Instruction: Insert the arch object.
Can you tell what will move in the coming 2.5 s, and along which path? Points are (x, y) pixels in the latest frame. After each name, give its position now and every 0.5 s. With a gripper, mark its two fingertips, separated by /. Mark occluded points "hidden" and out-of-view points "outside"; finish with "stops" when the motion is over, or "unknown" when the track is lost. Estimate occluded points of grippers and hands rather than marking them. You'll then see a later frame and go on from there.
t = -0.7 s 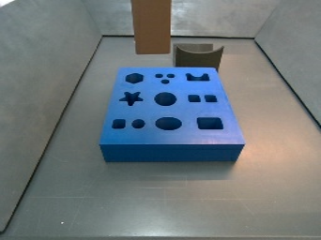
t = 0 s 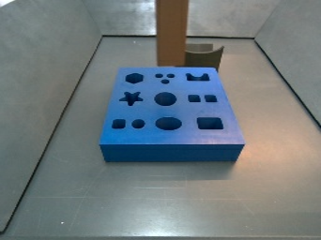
brown arch block: (172, 17) (188, 29) (199, 36) (202, 47) (198, 58) (196, 67)
gripper: outside (200, 6)/(178, 7) (215, 18)/(194, 19) (213, 29)/(193, 29) (209, 40)/(190, 41) (206, 50)/(188, 50)

